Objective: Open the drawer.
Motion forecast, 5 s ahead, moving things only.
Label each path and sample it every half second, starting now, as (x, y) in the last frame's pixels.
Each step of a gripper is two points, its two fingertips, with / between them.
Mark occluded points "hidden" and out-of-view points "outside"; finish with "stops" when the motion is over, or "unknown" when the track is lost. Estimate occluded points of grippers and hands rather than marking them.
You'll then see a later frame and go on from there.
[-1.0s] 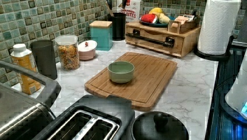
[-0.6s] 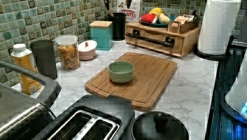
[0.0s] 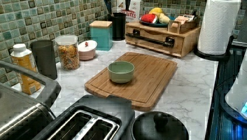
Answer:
wooden drawer with black handle: (159, 38) (159, 38) (159, 38) (159, 38) (159, 38) (159, 38) (159, 38) (159, 38) (159, 38) (158, 38) (154, 41)
black robot gripper: (111, 15)/(127, 13) (126, 23)/(139, 16) (139, 27)/(149, 21) (138, 31)/(148, 24) (136, 33)/(146, 26) (133, 35)/(143, 28) (136, 44)/(146, 38) (139, 51)/(149, 44) (140, 53)/(150, 46) (137, 54)/(148, 47) (128, 57)/(141, 51)

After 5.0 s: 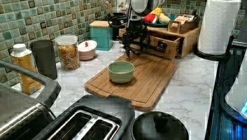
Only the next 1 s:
wooden drawer with black handle: (154, 41) (145, 46) (143, 47)
black robot gripper: (128, 57)/(141, 51) (116, 63)/(130, 57) (112, 64)/(127, 58)

